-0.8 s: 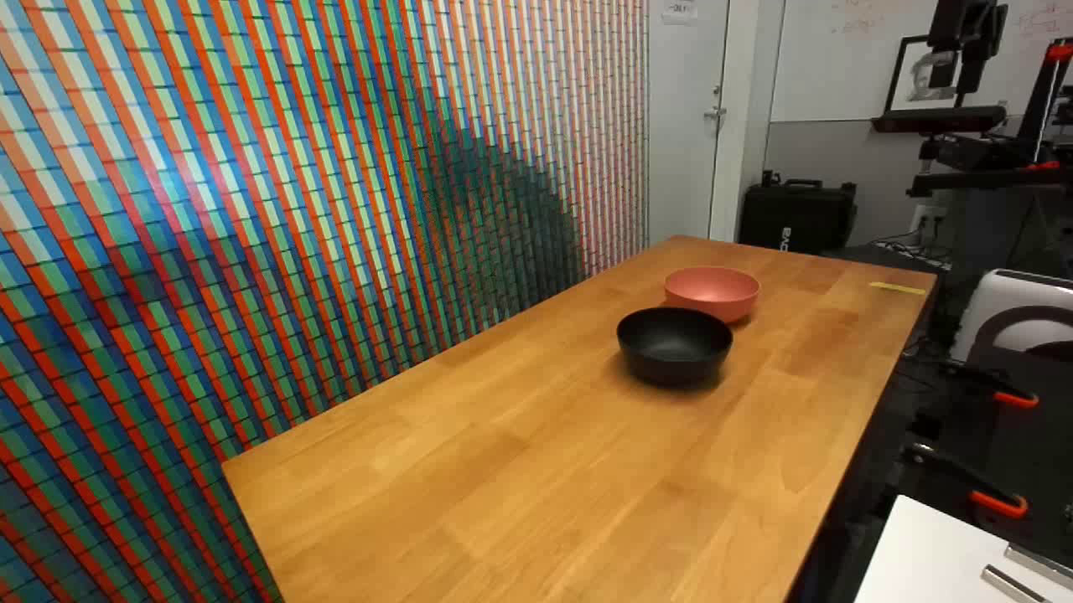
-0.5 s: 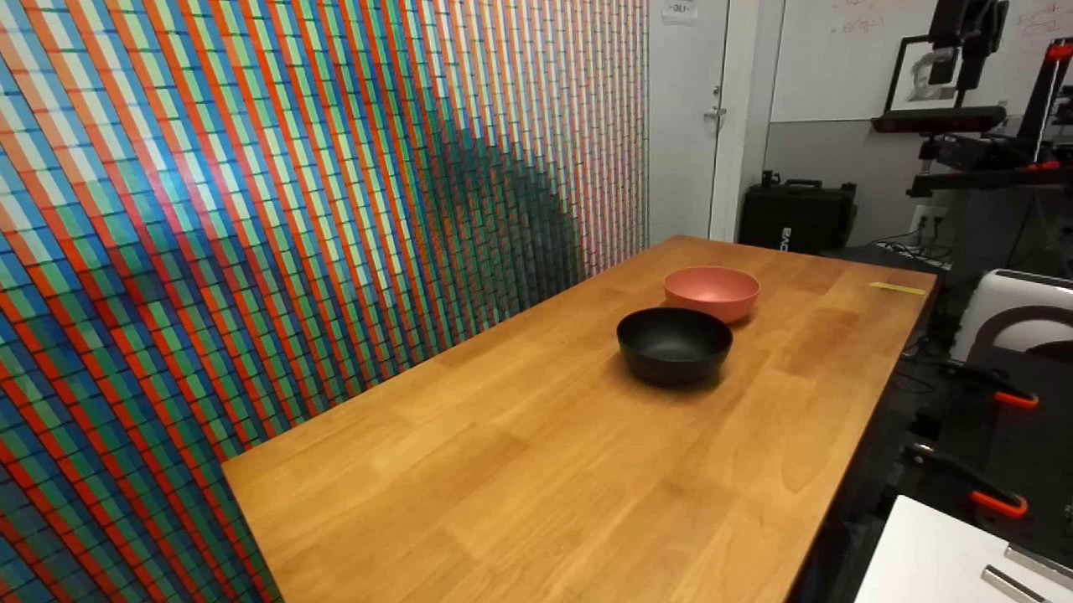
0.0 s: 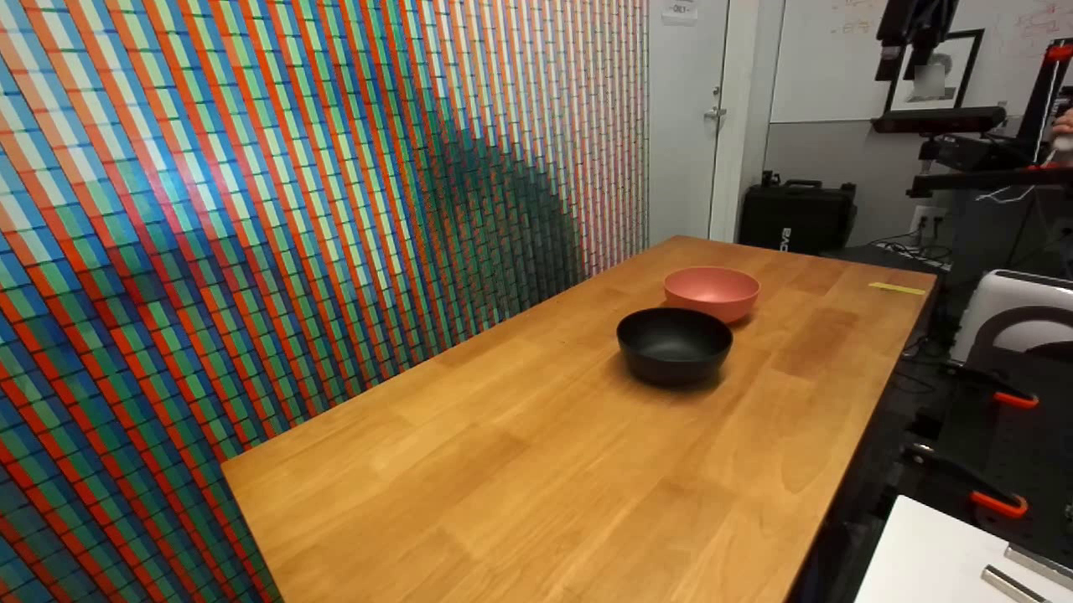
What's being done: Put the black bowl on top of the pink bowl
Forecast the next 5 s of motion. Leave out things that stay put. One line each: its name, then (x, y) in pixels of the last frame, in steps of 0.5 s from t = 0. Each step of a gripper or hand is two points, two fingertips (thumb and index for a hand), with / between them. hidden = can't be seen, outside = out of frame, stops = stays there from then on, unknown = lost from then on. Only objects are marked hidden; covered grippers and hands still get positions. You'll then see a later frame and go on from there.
black bowl: (674, 345) (674, 345) (674, 345) (674, 345) (674, 345) (665, 343) (651, 336) (641, 319) (644, 266) (672, 267) (700, 268)
human hand: (1066, 117)/(1055, 127) (994, 188)/(981, 204) (972, 230)/(956, 248) (957, 265)/(940, 284) (953, 279)/(936, 297) (953, 275)/(936, 294) (952, 254)/(935, 273) (951, 220)/(934, 237) (982, 196)/(964, 214) (988, 205)/(971, 225) (993, 214)/(977, 235)
gripper: (912, 78)/(886, 79) (813, 123)/(782, 136) (773, 220)/(742, 243) (728, 275)/(696, 297) (703, 307)/(671, 329) (690, 326)/(673, 338) (680, 321)/(676, 324) (674, 303)/(671, 305) (680, 250)/(678, 251) (724, 236)/(722, 237) (746, 249)/(743, 249)

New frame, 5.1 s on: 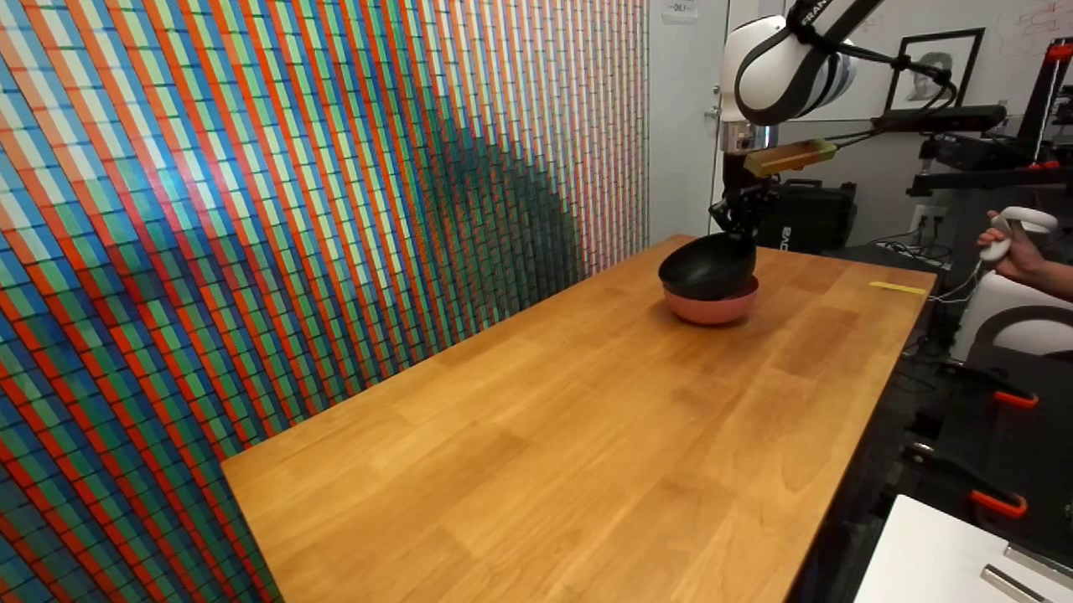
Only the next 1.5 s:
human hand: (994, 216)/(979, 238) (1004, 179)/(990, 196) (1023, 126)/(1004, 141) (1014, 117)/(994, 134)
gripper: (746, 250)/(741, 252) (756, 237)/(727, 245) (751, 183)/(712, 192) (752, 133)/(720, 140)

